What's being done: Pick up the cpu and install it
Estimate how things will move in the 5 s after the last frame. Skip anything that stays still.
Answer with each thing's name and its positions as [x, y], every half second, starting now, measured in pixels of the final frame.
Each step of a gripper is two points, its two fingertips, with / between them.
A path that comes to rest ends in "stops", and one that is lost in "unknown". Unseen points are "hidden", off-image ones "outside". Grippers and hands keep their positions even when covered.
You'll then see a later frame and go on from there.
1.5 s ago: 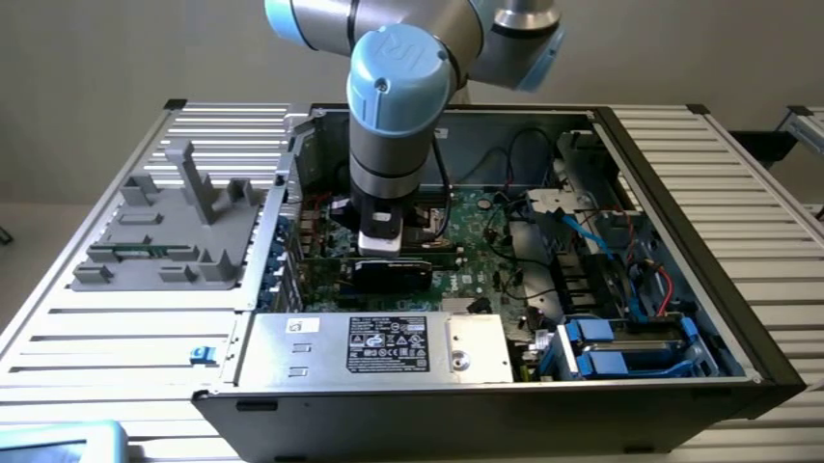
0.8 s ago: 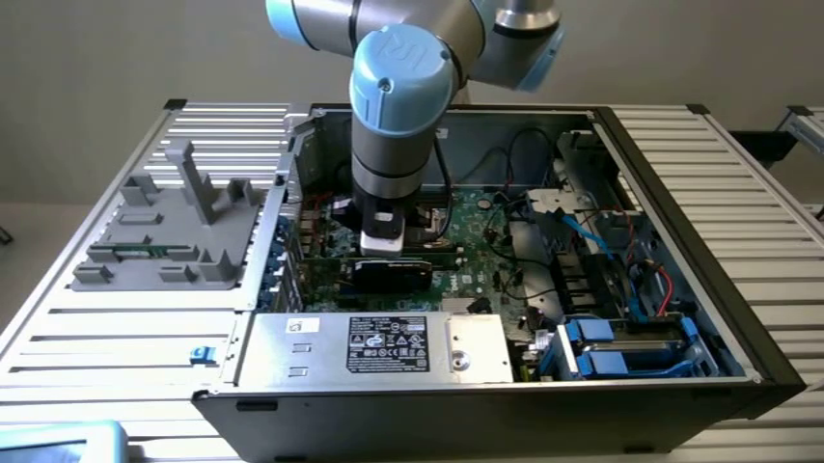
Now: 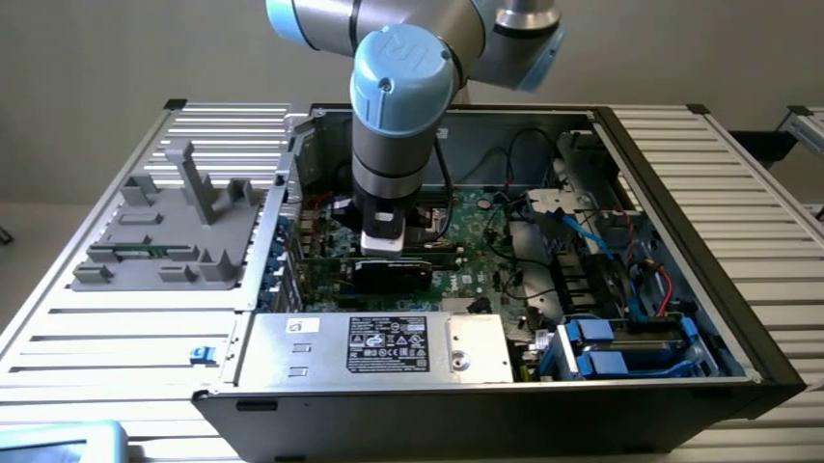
gripper: [379, 242]/[379, 242] [379, 241]/[379, 241] [379, 242]/[379, 242] [378, 243]/[378, 243] [378, 239]/[378, 239] [378, 228]/[378, 228] [383, 216]/[383, 216] [392, 205]/[393, 205] [402, 201]/[402, 201] [409, 199]/[410, 199] [410, 198]/[411, 198]

